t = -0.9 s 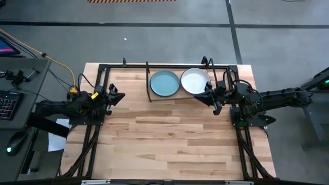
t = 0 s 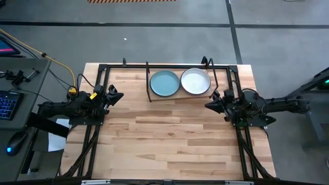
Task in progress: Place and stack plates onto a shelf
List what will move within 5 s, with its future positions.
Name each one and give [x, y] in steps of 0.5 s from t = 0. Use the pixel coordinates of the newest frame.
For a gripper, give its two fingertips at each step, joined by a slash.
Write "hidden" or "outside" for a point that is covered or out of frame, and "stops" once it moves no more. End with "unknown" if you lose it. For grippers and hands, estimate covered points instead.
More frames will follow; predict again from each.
robot's left gripper: [124, 95]/[124, 95] [124, 95]/[124, 95] [124, 95]/[124, 95] [124, 95]/[124, 95] [129, 100]/[129, 100] stops
robot's right gripper: [205, 106]/[205, 106] [209, 107]/[209, 107] [209, 109]/[209, 109] [208, 110]/[208, 110] stops

